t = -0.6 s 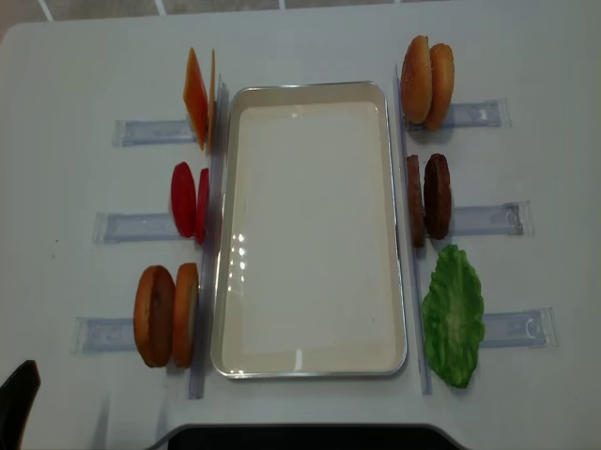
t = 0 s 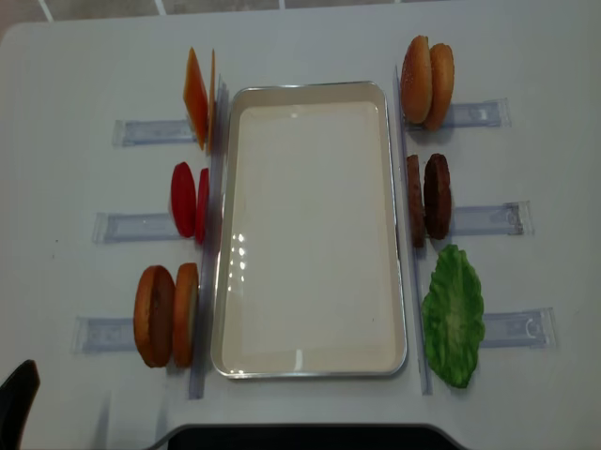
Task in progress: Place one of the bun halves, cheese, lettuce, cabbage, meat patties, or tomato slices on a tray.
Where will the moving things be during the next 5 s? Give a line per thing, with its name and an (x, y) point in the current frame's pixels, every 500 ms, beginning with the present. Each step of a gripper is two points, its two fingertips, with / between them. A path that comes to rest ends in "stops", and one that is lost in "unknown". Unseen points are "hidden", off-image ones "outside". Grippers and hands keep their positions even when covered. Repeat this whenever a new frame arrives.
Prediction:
bottom bun half with pale cut face: (186, 315) (186, 315) (186, 315) (186, 315) (186, 315) (186, 315) (190, 300) (221, 239) (289, 184) (323, 199) (319, 214)
black robot gripper: (31, 362)/(0, 366) (37, 355)/(2, 366) (43, 349)/(4, 366) (103, 293)/(56, 308) (161, 255)/(108, 268) (202, 273)/(154, 285) (210, 277)/(178, 280) (226, 219)/(211, 218) (290, 166)/(278, 165) (323, 182)/(311, 183) (324, 199)/(302, 201)

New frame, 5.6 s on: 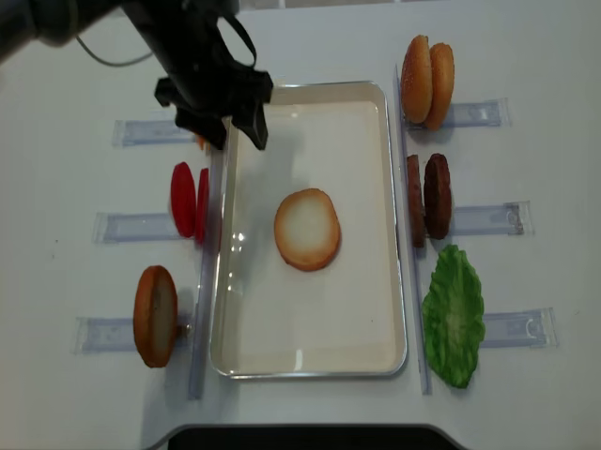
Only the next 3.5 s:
black robot gripper: (262, 148)/(221, 148) (188, 107)/(148, 104) (61, 118)/(17, 120) (39, 327)/(2, 338) (16, 346)/(1, 361) (2, 358)/(0, 375) stops

